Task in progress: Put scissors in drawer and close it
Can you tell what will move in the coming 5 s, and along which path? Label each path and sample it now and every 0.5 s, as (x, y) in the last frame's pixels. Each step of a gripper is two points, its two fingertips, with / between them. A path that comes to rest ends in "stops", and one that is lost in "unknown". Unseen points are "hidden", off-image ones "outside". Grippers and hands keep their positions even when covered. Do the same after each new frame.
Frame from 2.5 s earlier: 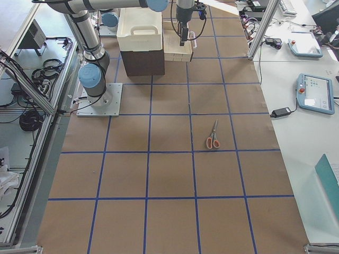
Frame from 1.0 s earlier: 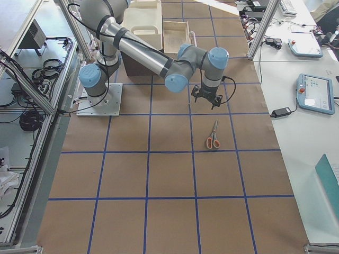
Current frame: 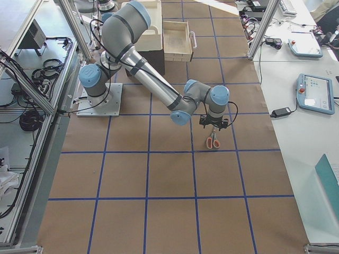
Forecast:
orange-handled scissors: (213, 136) (213, 136) (213, 136) (213, 136) (213, 137) (213, 136) (218, 122) (219, 96) (211, 63) (198, 44) (189, 34)
robot's right gripper: (205, 127)/(219, 129) (205, 130)/(218, 132) (205, 132)/(218, 134) (205, 134)/(217, 135) (206, 135)/(215, 136) (208, 136)/(214, 137) (215, 129)/(221, 130) (216, 96)/(222, 97) (207, 58)/(213, 58) (194, 38)/(200, 38) (182, 36)/(187, 36)

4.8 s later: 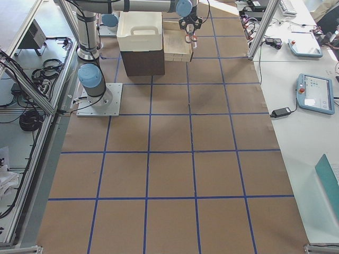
orange-handled scissors: (191, 33) (187, 34) (183, 35) (179, 36) (176, 40) stops
robot's right gripper: (187, 34)/(193, 34) (179, 37)/(184, 37) (177, 35)/(182, 35) (176, 35)/(181, 36) (173, 39)/(178, 40) stops

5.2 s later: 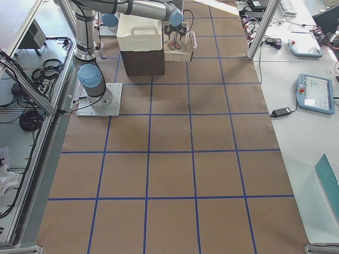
robot's left gripper: outside outside outside outside outside (197, 5)/(200, 11) (199, 20)/(203, 26) (197, 29)/(201, 36) (194, 31)/(198, 39) (190, 30)/(194, 38) (186, 27)/(190, 35)
robot's right gripper: (170, 39)/(179, 40) (173, 30)/(186, 31) (183, 31)/(197, 34) (191, 37)/(202, 45) (189, 28)/(195, 38) (185, 24)/(188, 34) (184, 25)/(188, 35) (184, 25)/(187, 36) (182, 27)/(185, 37) (182, 29)/(184, 40) (182, 30)/(184, 41)

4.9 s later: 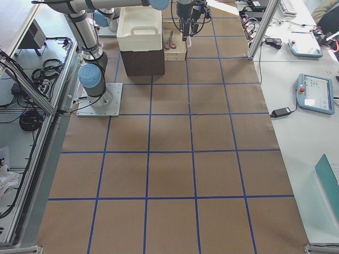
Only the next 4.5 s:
wooden drawer with white handle: (172, 40) (168, 40) (164, 40) (159, 40) (155, 40) (152, 40) stops
robot's left gripper: (187, 27)/(190, 36) (183, 26)/(186, 34) (179, 26)/(182, 34) (175, 25)/(177, 34) (171, 26)/(173, 35) (169, 26)/(170, 35) (169, 25)/(170, 34) (186, 21)/(189, 29) (196, 6)/(198, 13) outside

